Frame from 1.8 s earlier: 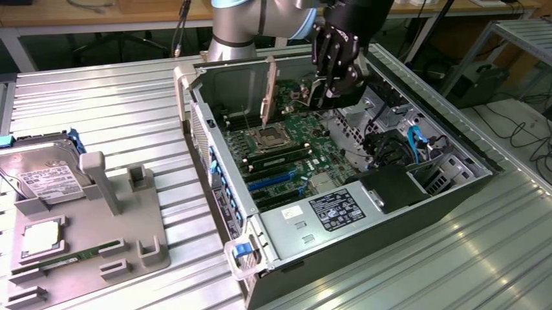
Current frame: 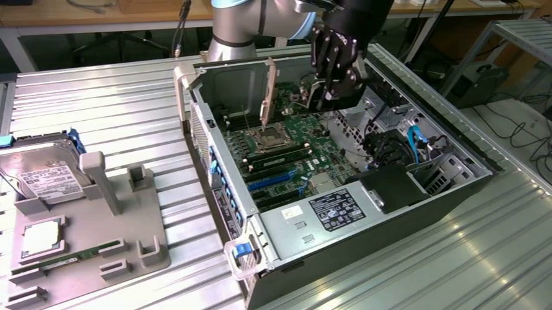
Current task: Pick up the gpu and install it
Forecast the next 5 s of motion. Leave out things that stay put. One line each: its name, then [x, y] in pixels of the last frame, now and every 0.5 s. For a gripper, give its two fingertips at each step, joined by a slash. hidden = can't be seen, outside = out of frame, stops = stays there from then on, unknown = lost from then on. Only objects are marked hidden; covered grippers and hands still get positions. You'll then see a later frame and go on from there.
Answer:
graphics card with metal bracket: [314, 93] [314, 94] [313, 94] [313, 95] [313, 95] [313, 97] [312, 98] [311, 99] [310, 102] [308, 106] [304, 112]
gripper: [319, 99]/[324, 107] [319, 100]/[323, 108] [319, 101]/[323, 108] [318, 101]/[323, 109] [318, 102]/[323, 110] [317, 104]/[322, 111] [316, 106]/[321, 113] [317, 106]/[321, 114] [317, 106]/[321, 114] [314, 111]/[319, 119] [307, 115]/[312, 123]

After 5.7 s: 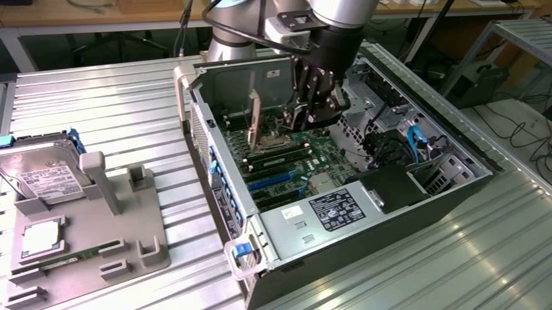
graphics card with metal bracket: [298, 120] [296, 124] [294, 128] [292, 132] [290, 136] [287, 141] [284, 146] [281, 151] [279, 155] [278, 158] [276, 162]
gripper: [302, 119]/[307, 127] [300, 122]/[305, 130] [299, 127]/[304, 134] [297, 130]/[302, 138] [295, 135]/[299, 142] [290, 140]/[295, 147] [288, 145]/[293, 153] [285, 149]/[289, 157] [283, 151]/[287, 159] [282, 155]/[286, 163] [280, 160]/[284, 168]

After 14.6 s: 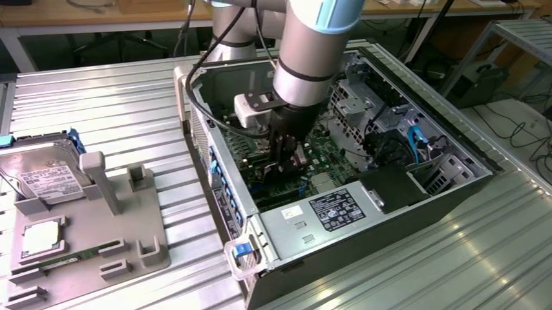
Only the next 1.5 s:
gripper: [274, 164]/[279, 174] [276, 155]/[282, 166] [277, 153]/[282, 163] [279, 157]/[280, 159]

